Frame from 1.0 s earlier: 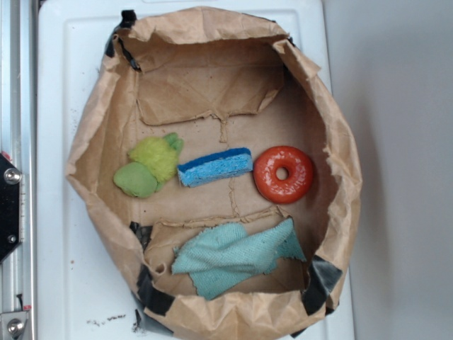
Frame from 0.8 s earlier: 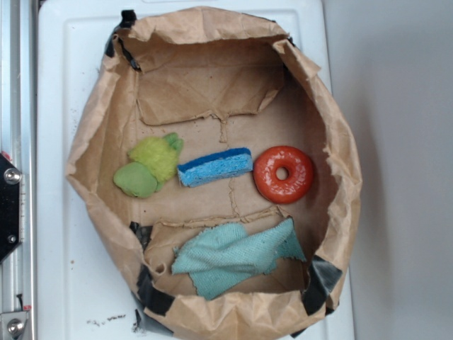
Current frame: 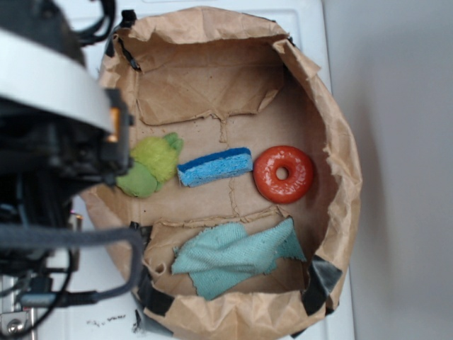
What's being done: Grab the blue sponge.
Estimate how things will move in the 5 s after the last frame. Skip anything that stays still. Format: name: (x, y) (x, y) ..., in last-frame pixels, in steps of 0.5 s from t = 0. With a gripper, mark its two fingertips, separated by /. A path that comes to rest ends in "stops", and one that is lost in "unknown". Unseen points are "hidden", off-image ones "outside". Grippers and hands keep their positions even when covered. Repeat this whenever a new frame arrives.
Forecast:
black robot gripper: (74, 103)/(67, 177) (163, 103)/(148, 174) (231, 103)/(214, 169) (235, 103)/(218, 169) (224, 114)/(213, 177) (217, 129)/(212, 187) (223, 133)/(219, 190) (230, 138)/(225, 193) (229, 147)/(226, 195) (231, 162)/(230, 185) (235, 160)/(234, 183)

